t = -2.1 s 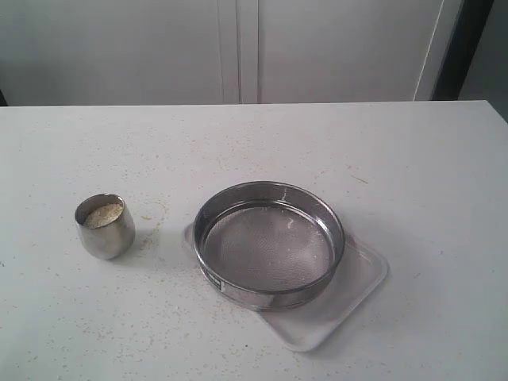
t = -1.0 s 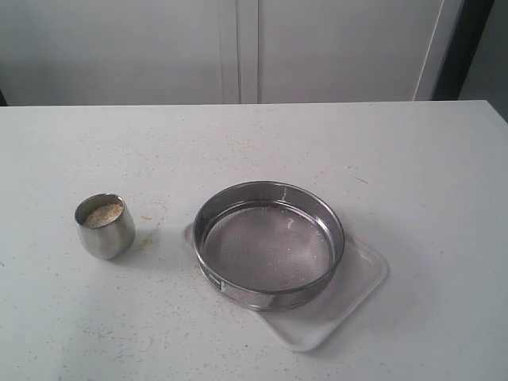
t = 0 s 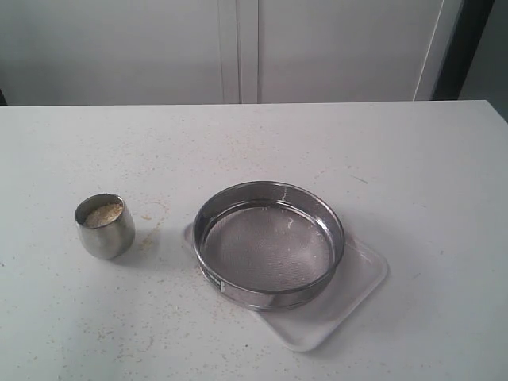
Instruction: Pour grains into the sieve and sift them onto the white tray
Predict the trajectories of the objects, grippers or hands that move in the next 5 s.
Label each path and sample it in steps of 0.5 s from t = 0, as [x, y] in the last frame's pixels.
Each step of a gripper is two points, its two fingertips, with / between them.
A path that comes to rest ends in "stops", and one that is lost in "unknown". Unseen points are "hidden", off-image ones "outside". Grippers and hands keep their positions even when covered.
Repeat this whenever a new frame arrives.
robot's left gripper: outside outside/[11, 106] [6, 123]/[69, 131] [28, 147]/[84, 152] [68, 159]/[122, 174] [77, 178]/[129, 189] [99, 194]/[147, 203] [101, 213]/[149, 223] [101, 212]/[149, 224] [106, 213]/[144, 224] [102, 211]/[141, 227]

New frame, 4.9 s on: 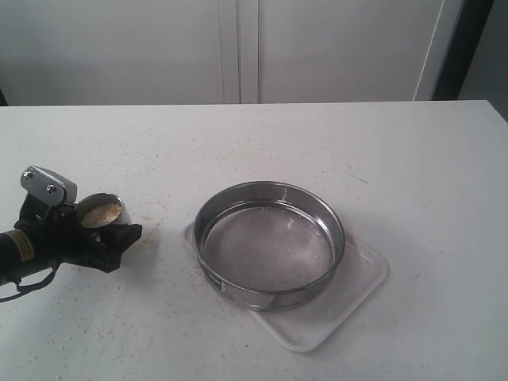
small steel cup: [105, 225] [90, 203] [75, 180] [83, 162] [106, 148] [146, 135] [185, 140] [221, 150] [234, 168] [236, 176] [234, 172]
robot's left gripper: [104, 212]/[143, 227] [90, 193]/[132, 209] [74, 171]/[120, 186] [57, 150]/[108, 163] [95, 142]/[147, 161] [144, 122]/[199, 148] [186, 117]/[243, 146] [217, 133]/[271, 169] [229, 139]/[274, 189] [230, 147]/[270, 201] [226, 142]/[265, 196]

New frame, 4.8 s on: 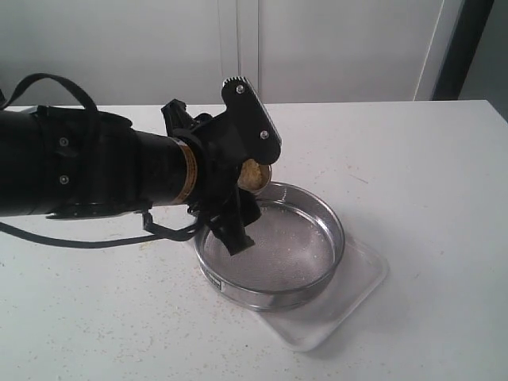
small steel cup: [236, 178] [231, 164] [242, 194] [242, 201] [241, 207] [241, 215] [240, 216] [238, 211] [236, 206] stops
robot's left gripper: [231, 147]/[269, 201] [223, 136]/[262, 190] [241, 164]/[265, 226] [243, 172]/[253, 237] [248, 170]/[254, 235] [249, 187]/[251, 250] [250, 187]/[249, 250] [252, 181]/[243, 244] [251, 175]/[240, 237] [257, 169]/[244, 230] [259, 167]/[243, 227]

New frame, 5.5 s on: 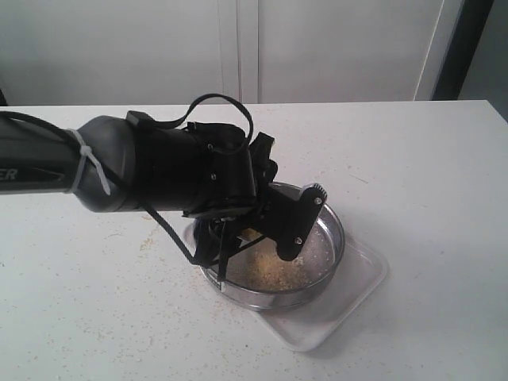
small steel cup: [240, 209] [237, 202] [239, 199] [240, 197] [250, 187] [248, 183] [239, 180] [234, 178] stops
robot's left gripper: [260, 176]/[242, 233] [259, 170]/[241, 227] [265, 164]/[245, 220] [269, 161]/[248, 217] [281, 150]/[259, 205] [273, 148]/[250, 201] [268, 148]/[244, 201] [259, 146]/[234, 198] [256, 147]/[229, 198] [258, 148]/[227, 197] [255, 151]/[224, 200]

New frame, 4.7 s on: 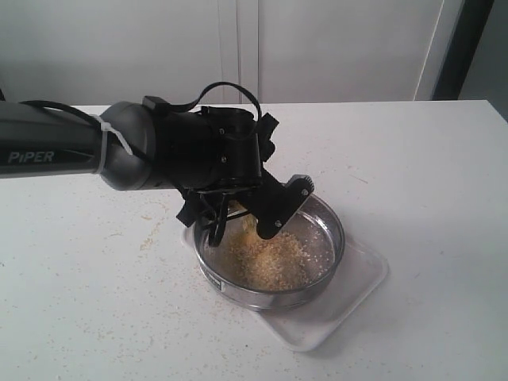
small steel cup: [232, 178] [233, 178] [234, 178] [235, 178] [236, 176] [235, 168] [245, 160] [234, 146] hidden [148, 138] [128, 126]
robot's left gripper: [254, 149]/[224, 197] [256, 152]/[224, 200] [262, 151]/[225, 196] [268, 145]/[226, 186] [268, 142]/[226, 184] [273, 144]/[233, 185] [278, 135]/[237, 176] [256, 122]/[219, 172] [202, 107]/[200, 172] [138, 102]/[177, 158] [111, 119]/[164, 143]

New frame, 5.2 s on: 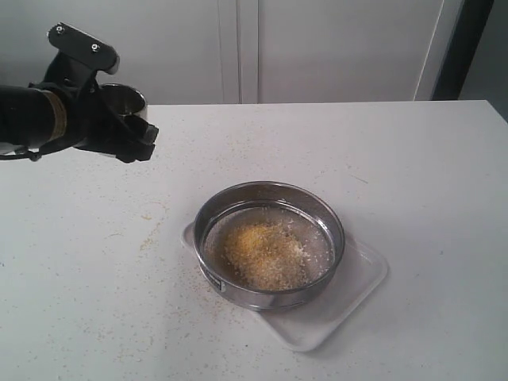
small steel cup: [116, 119] [89, 111] [98, 138] [108, 165] [116, 182] [120, 186] stops
robot's left gripper: [110, 109]/[163, 128] [84, 101]/[136, 109] [86, 125]/[136, 127] [100, 167]/[146, 167] [110, 177]/[153, 177] [112, 179]/[155, 179] [114, 170]/[166, 174] [100, 141]/[157, 146] [59, 141]/[65, 142] outside outside

